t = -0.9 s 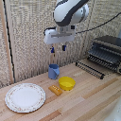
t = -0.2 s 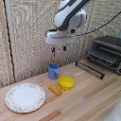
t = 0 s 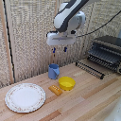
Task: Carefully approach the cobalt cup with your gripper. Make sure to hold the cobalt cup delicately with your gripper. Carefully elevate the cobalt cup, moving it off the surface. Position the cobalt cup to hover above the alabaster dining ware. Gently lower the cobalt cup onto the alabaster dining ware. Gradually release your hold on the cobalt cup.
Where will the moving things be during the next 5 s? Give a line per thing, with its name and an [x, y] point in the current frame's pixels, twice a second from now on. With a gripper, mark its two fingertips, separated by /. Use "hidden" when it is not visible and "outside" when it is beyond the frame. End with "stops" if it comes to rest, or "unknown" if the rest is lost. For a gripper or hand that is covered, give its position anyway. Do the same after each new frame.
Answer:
blue cup: [54, 72] [54, 72] [54, 72] [54, 72] [55, 71] [56, 70] [55, 62] [50, 58] [38, 64] [29, 74] [28, 80]
gripper: [65, 52]/[55, 52] [66, 60]/[56, 61] [64, 66]/[55, 67] [66, 70]/[57, 71] [64, 72]/[60, 72] [61, 71]/[60, 71] [61, 62]/[60, 62] [55, 57]/[55, 57] [43, 63]/[43, 63] [33, 73]/[33, 73] [32, 82]/[32, 83]

